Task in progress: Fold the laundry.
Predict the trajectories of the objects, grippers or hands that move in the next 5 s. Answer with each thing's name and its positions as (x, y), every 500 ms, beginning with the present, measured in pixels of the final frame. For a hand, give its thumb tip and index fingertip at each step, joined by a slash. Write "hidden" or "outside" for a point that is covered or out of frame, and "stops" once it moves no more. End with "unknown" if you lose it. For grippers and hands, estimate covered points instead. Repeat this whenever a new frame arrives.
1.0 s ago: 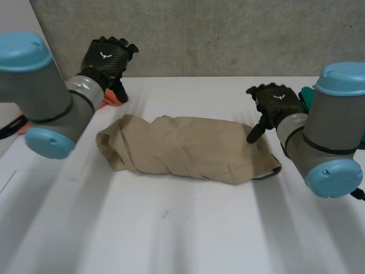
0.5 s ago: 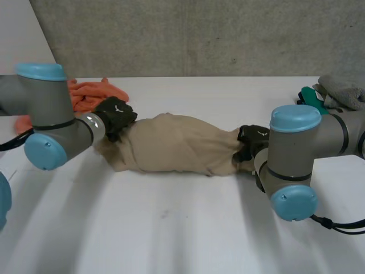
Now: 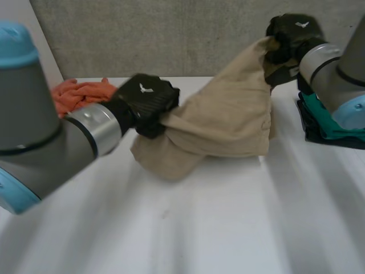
khaki shorts: (217, 118) (206, 154) (205, 154) (203, 150) (198, 130) (194, 108) (191, 80) (205, 170) (204, 175) (205, 171) (207, 166)
left robot hand: (161, 130)/(173, 110) (154, 177)/(178, 133) (138, 188)/(155, 157) (161, 172)/(167, 145) (139, 114)/(151, 90) (121, 71)/(138, 50) (120, 84)/(133, 66) (123, 224)/(145, 196) (140, 142)/(155, 120) (135, 178)/(155, 149) (131, 213)/(154, 178)
right robot hand: (269, 58)/(269, 38) (248, 129)/(239, 86) (258, 192)/(241, 153) (242, 168)/(231, 140) (264, 120)/(252, 96) (279, 80)/(266, 60) (266, 80)/(250, 59) (287, 217)/(262, 197) (283, 219)/(258, 196) (283, 206)/(264, 184) (283, 193)/(269, 173)

